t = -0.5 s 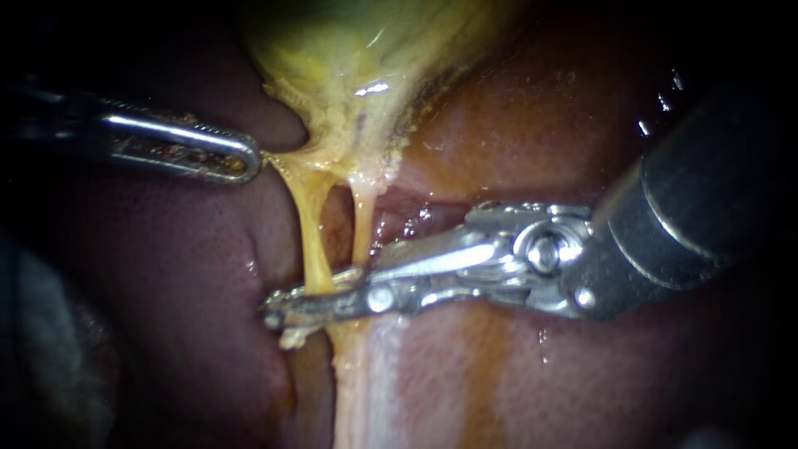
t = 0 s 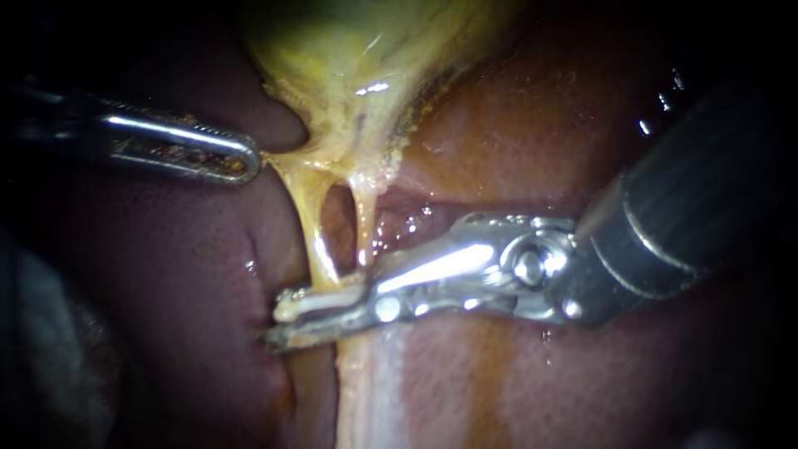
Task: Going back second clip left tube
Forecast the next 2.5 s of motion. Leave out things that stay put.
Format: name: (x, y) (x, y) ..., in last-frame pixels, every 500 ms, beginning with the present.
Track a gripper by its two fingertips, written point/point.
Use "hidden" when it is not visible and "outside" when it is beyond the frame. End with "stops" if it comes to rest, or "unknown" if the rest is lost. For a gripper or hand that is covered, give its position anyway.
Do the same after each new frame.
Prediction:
white surgical clip: (320, 301) (329, 284) (328, 288) (335, 294) (342, 301) (348, 306)
cream surgical clip: (323, 323) (329, 303) (329, 304) (337, 311) (344, 319) (350, 324)
yellow duct tube: (320, 252) (324, 246) (324, 246) (336, 252) (348, 259) (358, 264)
thin pink artery tube: (365, 246) (373, 241) (369, 242) (376, 248) (383, 254) (389, 259)
left gripper: (262, 157)/(258, 168) (262, 157)/(258, 168) (258, 158)/(254, 170) (280, 170)/(276, 182) (303, 182)/(298, 194) (320, 192)/(315, 203)
right gripper: (262, 342)/(277, 316) (284, 308)/(303, 246) (380, 317)/(383, 233) (414, 313)/(414, 228) (448, 309)/(446, 223) (475, 306)/(471, 218)

